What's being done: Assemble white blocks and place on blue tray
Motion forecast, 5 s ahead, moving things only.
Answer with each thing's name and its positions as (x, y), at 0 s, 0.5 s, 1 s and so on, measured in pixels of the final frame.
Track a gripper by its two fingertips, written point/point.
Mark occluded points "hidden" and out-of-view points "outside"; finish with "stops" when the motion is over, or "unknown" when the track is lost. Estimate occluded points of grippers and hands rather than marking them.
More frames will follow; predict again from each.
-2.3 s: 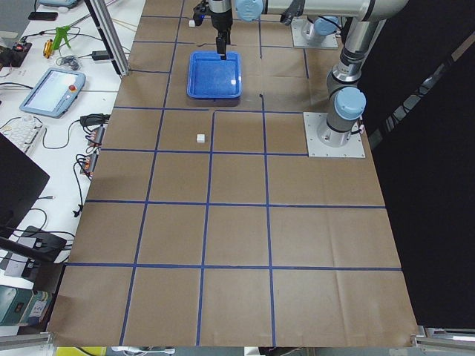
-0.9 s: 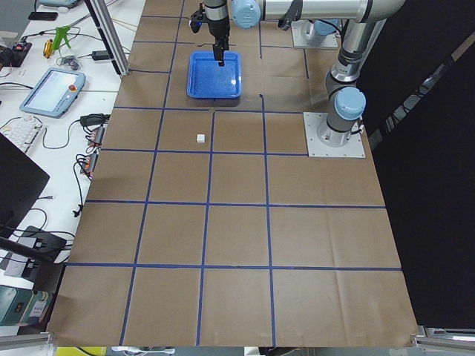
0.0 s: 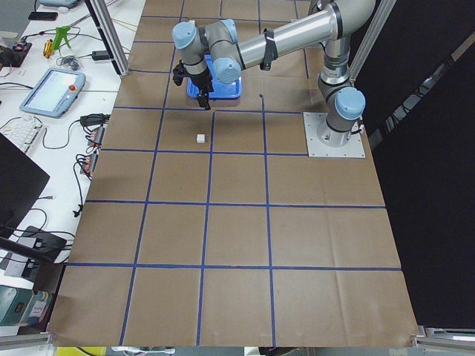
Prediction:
white block: (200, 138) (200, 138) (200, 138) (200, 138) (200, 138) (200, 138) (200, 138) (198, 137) (195, 136) (191, 125) (187, 113)
robot's left gripper: (209, 109)/(212, 92) (200, 129)/(204, 113) (196, 139)/(200, 124) (194, 143)/(198, 127) (195, 144)/(199, 129) (196, 142)/(198, 133) (196, 140)/(198, 134) (195, 139)/(197, 133) (190, 135)/(196, 131) (184, 129)/(192, 128) (184, 110)/(191, 111)
robot's right gripper: outside outside outside outside outside outside outside/(190, 0) (203, 12)/(189, 13) (200, 21)/(186, 21) (201, 24)/(187, 24) (200, 24)/(188, 24)

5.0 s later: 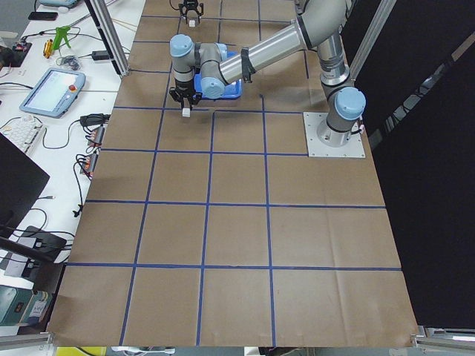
white block: (186, 113) (193, 97) (199, 80) (210, 75) (217, 77) stops
white block: (192, 23) (191, 21) (190, 19) (190, 13) hidden hidden hidden hidden hidden hidden hidden
robot's left gripper: (184, 108)/(191, 109) (188, 81)/(195, 83) (195, 72)/(201, 74) (209, 72)/(215, 73) (217, 75)/(223, 76) (217, 73)/(224, 73) (216, 73)/(223, 73) (215, 73)/(221, 74) (211, 72)/(225, 73) (209, 63)/(226, 64) (218, 55)/(236, 53)
robot's right gripper: (200, 24)/(188, 24) (196, 25)/(190, 25) (194, 23)/(189, 23) (193, 15)/(187, 14) (198, 6)/(192, 6) (212, 11)/(206, 11) (218, 22)/(212, 22) (219, 30)/(213, 29) stops

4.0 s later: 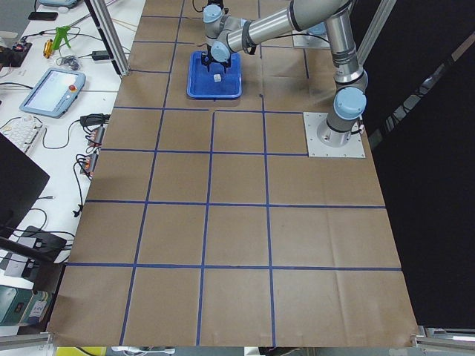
white block: hidden hidden hidden (214, 40) (215, 51) (217, 62) (216, 66) (215, 71) (217, 72) stops
robot's left gripper: (211, 72)/(225, 73) (209, 63)/(225, 64) (218, 55)/(236, 53) (229, 55)/(246, 46) (233, 57)/(241, 44) (238, 58)/(238, 45) (236, 58)/(239, 44) (233, 53)/(236, 40) stops
robot's right gripper: (219, 30)/(213, 30) (219, 30)/(213, 30) (218, 32)/(212, 32) (218, 41)/(212, 41) (219, 54)/(212, 53) (221, 65)/(214, 64) (219, 71)/(213, 70) (220, 73)/(214, 72) (221, 74)/(215, 73) stops

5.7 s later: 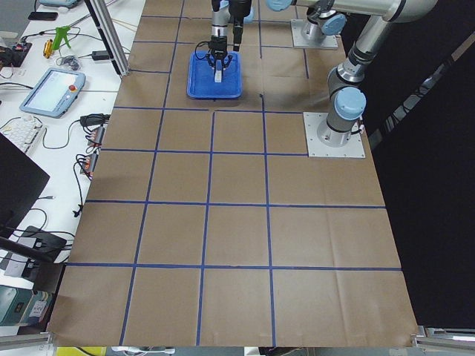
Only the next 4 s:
robot's right gripper: (223, 76)/(216, 75) (223, 76)/(216, 75) (223, 76)/(216, 75) (224, 75)/(215, 75) (227, 73)/(211, 72) (226, 62)/(210, 60) (221, 38)/(207, 34) (218, 14)/(211, 6) outside

